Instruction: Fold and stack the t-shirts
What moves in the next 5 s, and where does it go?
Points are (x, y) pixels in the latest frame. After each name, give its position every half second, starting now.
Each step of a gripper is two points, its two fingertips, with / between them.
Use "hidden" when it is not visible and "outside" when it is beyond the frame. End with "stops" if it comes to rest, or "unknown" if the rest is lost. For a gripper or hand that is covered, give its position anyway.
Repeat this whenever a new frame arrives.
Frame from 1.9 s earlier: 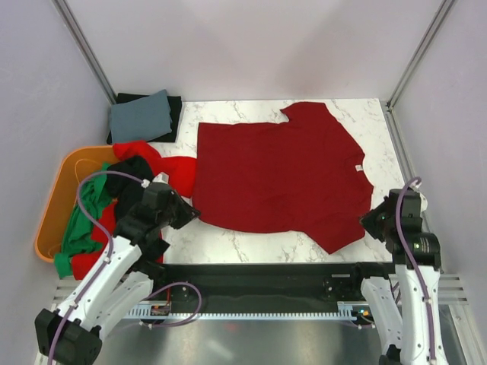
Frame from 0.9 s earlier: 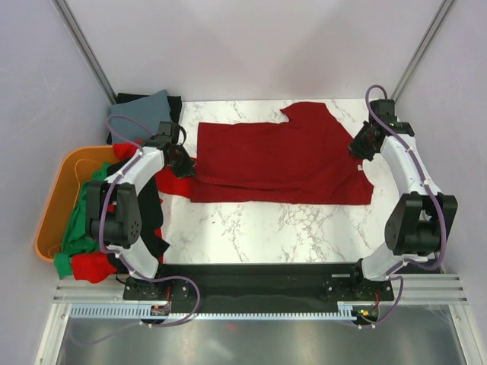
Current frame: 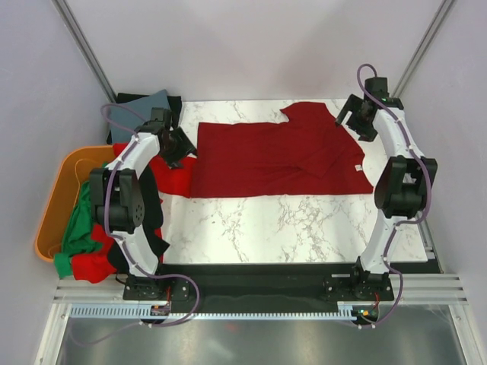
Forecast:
dark red t-shirt: (282, 155) (282, 155) (282, 155) (281, 154) (283, 170) (285, 179) stops
robot's left gripper: (184, 166)/(197, 155) (193, 200)/(206, 192) (199, 203)/(206, 198) (203, 192)/(203, 192) (199, 181)/(199, 181) (192, 220)/(201, 213) (185, 208)/(205, 199) (181, 206)/(203, 200) (181, 204)/(203, 198) (186, 150)/(203, 143) (198, 144)/(208, 139)
robot's right gripper: (340, 126)/(360, 138) (350, 190)/(365, 204) (349, 188)/(362, 200) (360, 187)/(360, 187) (375, 182)/(375, 182) (352, 206)/(365, 226) (332, 134)/(349, 148) (323, 115)/(338, 126) (318, 121)/(328, 128) (319, 129)/(319, 129) (318, 116)/(318, 116)

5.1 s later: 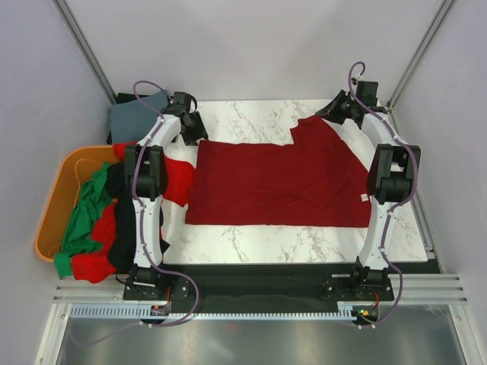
dark red t-shirt: (285, 180) (285, 181) (284, 183) (282, 191) (281, 197) (279, 198) (279, 198) (278, 199) (272, 192) (271, 183) (275, 182)
robot's left gripper: (199, 144)/(208, 140) (206, 144)/(206, 144) (201, 143)/(201, 143) (196, 162)/(196, 162) (191, 172)/(191, 172) (173, 193)/(189, 186) (196, 175)/(213, 171) (211, 196)/(225, 194) (210, 208)/(225, 206) (257, 234)/(271, 233) (277, 237)/(291, 236)
robot's right gripper: (318, 114)/(318, 114) (316, 119)/(316, 119) (322, 121)/(322, 121) (337, 149)/(337, 149) (346, 178)/(346, 178) (344, 194)/(355, 210) (325, 193)/(337, 208) (317, 201)/(331, 216) (314, 174)/(326, 188) (288, 128)/(300, 140) (275, 122)/(289, 131)

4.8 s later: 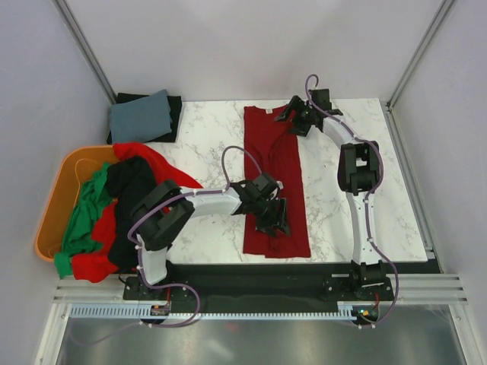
dark red t-shirt: (275, 182) (275, 182) (275, 182) (275, 182) (274, 182) (272, 185) (270, 182) (270, 167) (272, 161) stops
robot's left gripper: (276, 236)/(289, 235) (263, 228)/(281, 229) (228, 243)/(244, 243) (234, 245)/(247, 244) (246, 247)/(247, 246) (244, 241)/(244, 241) (244, 248)/(244, 248) (242, 189)/(242, 189) (242, 164)/(242, 164) (244, 159)/(245, 159) (228, 140)/(237, 136)
robot's right gripper: (277, 121)/(290, 132) (280, 120)/(297, 129) (301, 179)/(320, 187) (297, 242)/(313, 247) (301, 249)/(306, 251) (300, 235)/(300, 235) (303, 239)/(303, 239) (297, 183)/(297, 183) (298, 154)/(298, 154) (294, 154)/(294, 154) (287, 128)/(303, 133)

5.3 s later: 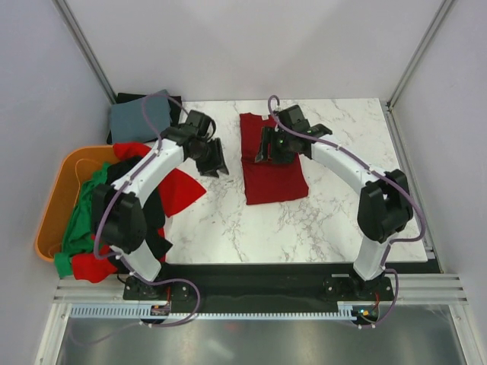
dark red t-shirt: (272, 159) (272, 159) (272, 159) (272, 159) (272, 159) (272, 159) (272, 159) (272, 163) (268, 183) (267, 193) (267, 192)
robot's left gripper: (219, 176)/(228, 173) (192, 208)/(200, 207) (188, 206)/(199, 204) (209, 199)/(228, 194) (234, 198)/(250, 193) (237, 203)/(253, 198) (243, 205)/(257, 200) (250, 200)/(250, 200) (241, 210)/(241, 210) (237, 218)/(237, 218) (235, 190)/(235, 190)
robot's right gripper: (258, 159)/(273, 161) (259, 165)/(273, 166) (260, 134)/(275, 135) (300, 166)/(316, 169) (300, 191)/(312, 194) (303, 195)/(307, 196) (302, 197)/(302, 197) (301, 201)/(301, 201) (307, 209)/(307, 209) (309, 209)/(309, 209) (305, 180)/(305, 180)

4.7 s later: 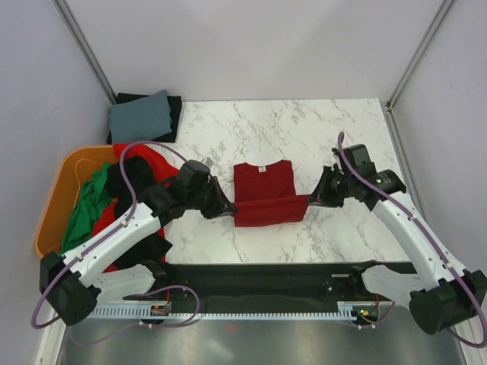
dark red t-shirt: (267, 194) (267, 191) (267, 188) (266, 186) (266, 186) (266, 186) (267, 189) (267, 190) (267, 190) (270, 188) (286, 177)
robot's left gripper: (236, 210)/(236, 210) (234, 181)/(234, 181) (229, 164)/(237, 159) (253, 164)/(259, 163) (251, 220)/(254, 219) (253, 193)/(256, 192) (242, 214)/(244, 214) (227, 201)/(242, 200) (206, 207)/(220, 207) (194, 213)/(206, 214) (193, 211)/(205, 212)
robot's right gripper: (308, 201)/(308, 201) (302, 173)/(302, 173) (291, 138)/(309, 145) (283, 167)/(297, 174) (289, 200)/(303, 208) (298, 185)/(311, 188) (293, 211)/(296, 212) (294, 189)/(315, 193) (297, 178)/(310, 182) (291, 182)/(295, 184) (316, 158)/(316, 158)

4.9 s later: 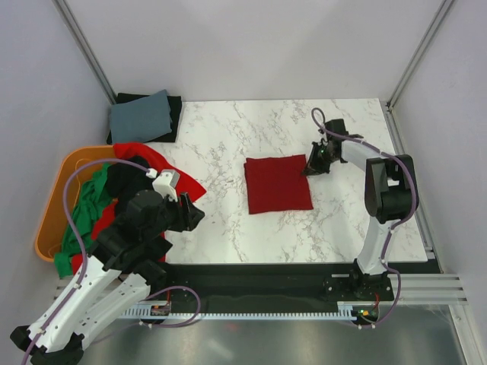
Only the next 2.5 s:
dark red t-shirt: (278, 184) (318, 151) (351, 126) (357, 122) (363, 119) (368, 116)
robot's right gripper: (304, 174)/(304, 174) (349, 124)/(349, 124) (377, 118)/(377, 118) (386, 100)/(391, 102) (376, 81)/(398, 92) (267, 148)/(290, 151)

